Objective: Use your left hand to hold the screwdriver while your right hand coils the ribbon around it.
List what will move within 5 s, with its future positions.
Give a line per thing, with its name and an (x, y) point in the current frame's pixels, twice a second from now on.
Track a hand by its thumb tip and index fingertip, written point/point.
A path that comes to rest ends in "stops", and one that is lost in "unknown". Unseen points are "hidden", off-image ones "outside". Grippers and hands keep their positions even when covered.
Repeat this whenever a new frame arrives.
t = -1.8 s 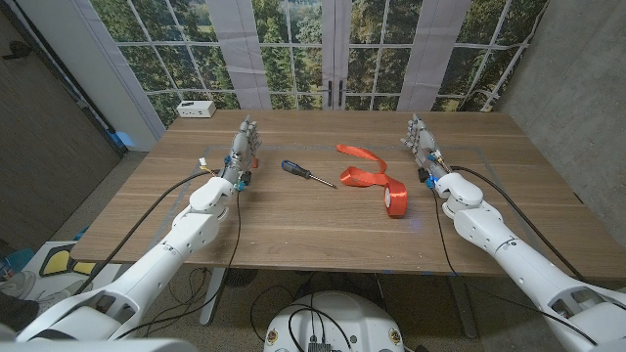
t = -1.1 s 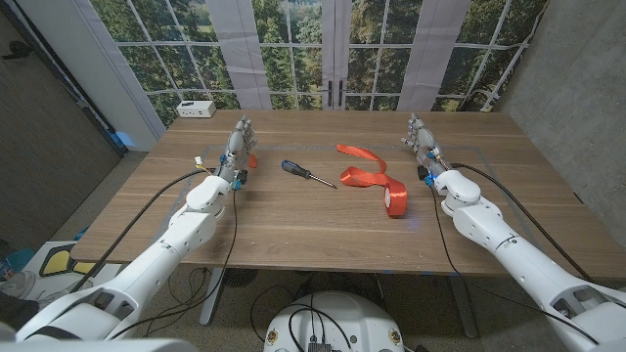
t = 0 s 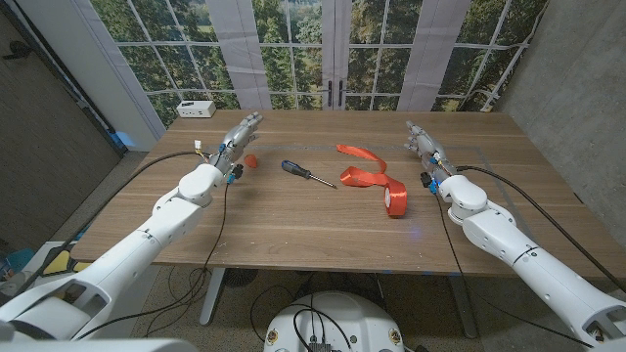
left hand: (253, 121)/(257, 112) (269, 116)/(263, 110) (275, 118)/(268, 107) (284, 123)/(275, 109) (287, 127)/(280, 110) (290, 132)/(285, 112) (292, 136)/(290, 113) (288, 144)/(293, 121) (284, 150)/(295, 129) (281, 156)/(296, 137) (280, 162)/(297, 145)
right hand: (411, 130)/(408, 122) (411, 130)/(408, 122) (410, 130)/(407, 122) (409, 131)/(406, 122) (409, 134)/(407, 125) (410, 137)/(408, 129) (410, 140)/(409, 132) (409, 141)/(407, 134) stops

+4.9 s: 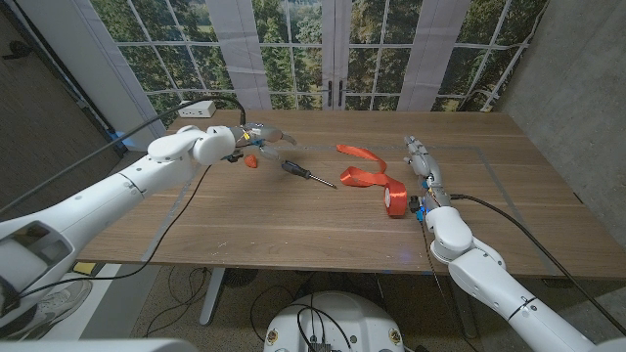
black and blue screwdriver: (304, 173) (304, 173) (304, 173) (304, 173) (304, 173) (304, 173) (304, 173) (305, 173) (306, 172) (304, 164) (302, 157)
left hand: (280, 160)/(296, 144) (283, 166)/(299, 149) (285, 170)/(300, 154) (287, 173)/(302, 158) (286, 174)/(301, 162) (286, 175)/(300, 164) (287, 176)/(300, 166) (289, 174)/(300, 166) (291, 173)/(300, 165) (287, 167)/(298, 158) (283, 162)/(295, 151)

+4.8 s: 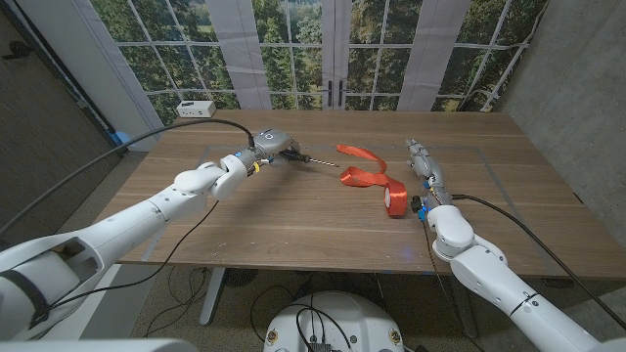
black and blue screwdriver: (303, 158) (299, 155) (295, 151) (291, 148) (288, 147) (288, 147) (288, 149) stops
red ribbon spool: (378, 181) (378, 181) (378, 181) (378, 181) (378, 181) (378, 181) (378, 181) (378, 181) (374, 182) (379, 172) (387, 159)
left hand: (285, 163)/(296, 153) (281, 160)/(292, 149) (277, 157)/(288, 146) (274, 154)/(284, 143) (271, 154)/(282, 142) (270, 154)/(281, 143) (271, 156)/(282, 144) (269, 159)/(280, 146) stops
right hand: (410, 147)/(409, 140) (405, 147)/(410, 142) (399, 147)/(412, 145) (394, 148)/(414, 148) (392, 156)/(417, 155) (390, 164)/(418, 160) (389, 173)/(418, 165) (377, 184)/(409, 180) (375, 196)/(398, 190) (383, 178)/(405, 171) (394, 154)/(416, 145)

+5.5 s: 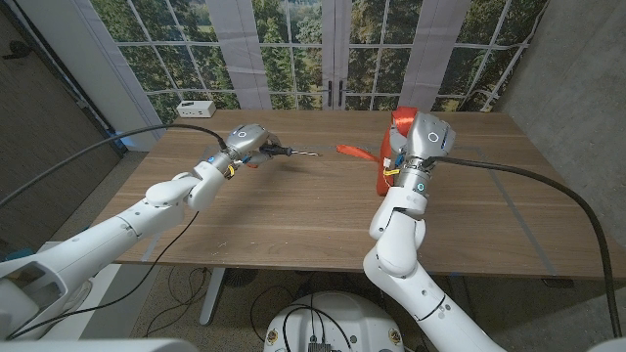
black and blue screwdriver: (284, 151) (286, 148) (289, 145) (292, 144) (295, 144) (298, 142) (300, 141) (303, 140) (305, 140) (308, 139) (311, 132)
red ribbon spool: (390, 143) (384, 125) (380, 107) (375, 84) (369, 64) (360, 51) (351, 47) (339, 46) (334, 46) (339, 46) (343, 49)
left hand: (268, 158)/(279, 146) (269, 154)/(280, 143) (272, 152)/(283, 139) (276, 151)/(285, 138) (279, 151)/(288, 137) (281, 150)/(291, 136) (283, 148)/(292, 136) (286, 147)/(294, 135) (288, 146)/(297, 134) (291, 145)/(298, 134) (295, 139)/(301, 127)
right hand: (392, 127)/(414, 116) (384, 101)/(406, 92) (377, 75)/(398, 68) (369, 46)/(392, 40) (361, 18)/(383, 11) (350, 0)/(374, 0) (342, 0)/(366, 0) (335, 0)/(358, 0) (334, 0)/(357, 0) (341, 0)/(366, 0) (343, 0)/(369, 0)

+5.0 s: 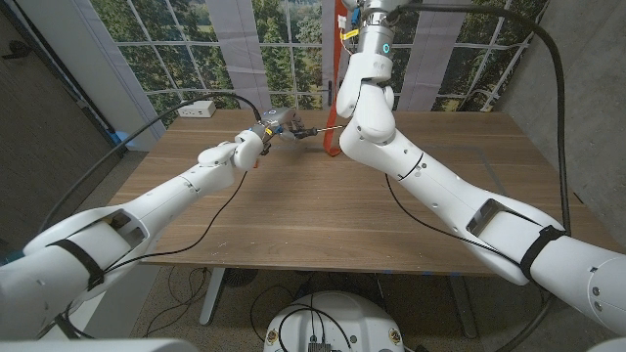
black and blue screwdriver: (311, 132) (311, 124) (310, 118) (311, 111) (312, 105) (314, 102) (318, 97) (322, 94) (325, 94) (328, 97) (328, 101)
red ribbon spool: (343, 49) (346, 51) (355, 54) (359, 67) (363, 81) (364, 105) (361, 117) (356, 125) stops
left hand: (295, 139)/(301, 127) (296, 133)/(300, 120) (296, 128)/(298, 115) (298, 122)/(299, 109) (299, 116)/(299, 103) (301, 111)/(302, 99) (305, 108)/(307, 94) (308, 106)/(310, 91) (310, 107)/(313, 91) (312, 110)/(316, 95) (312, 114)/(316, 99)
right hand: (343, 0)/(369, 0) (343, 0)/(369, 0) (355, 1)/(381, 0) (366, 25)/(392, 22) (377, 49)/(402, 44) (377, 85)/(400, 82) (374, 109)/(396, 107) (369, 130)/(389, 127) (364, 136)/(383, 132) (363, 131)/(381, 126) (366, 119)/(384, 113)

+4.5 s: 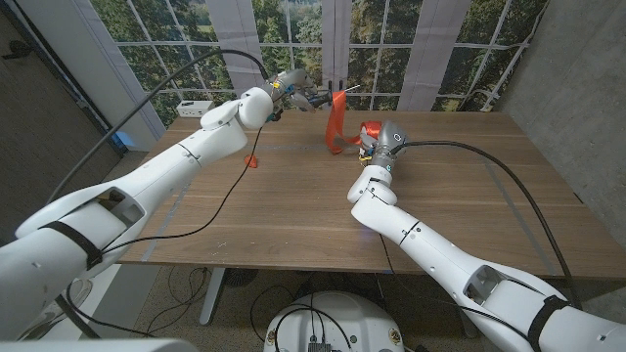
black and blue screwdriver: (328, 97) (328, 101) (329, 106) (329, 110) (328, 114) (328, 117) (330, 118) (331, 116) (329, 113) (328, 108) (329, 105)
red ribbon spool: (353, 128) (355, 124) (358, 120) (360, 114) (362, 106) (364, 88) (363, 71) (364, 57) (369, 55) (374, 63) (374, 74)
left hand: (312, 110)/(316, 95) (312, 114)/(316, 99) (311, 118)/(317, 103) (311, 122)/(317, 107) (309, 125)/(316, 110) (309, 128)/(316, 113) (311, 128)/(318, 113) (312, 127)/(319, 112) (311, 123)/(317, 110) (312, 118)/(317, 104) (313, 116)/(317, 102)
right hand: (363, 131)/(381, 126) (366, 119)/(384, 113) (369, 106)/(388, 101) (372, 92)/(391, 86) (375, 74)/(394, 69) (372, 51)/(393, 45) (368, 31)/(390, 23) (363, 17)/(388, 8) (376, 16)/(402, 8) (383, 25)/(411, 19) (379, 42)/(409, 36)

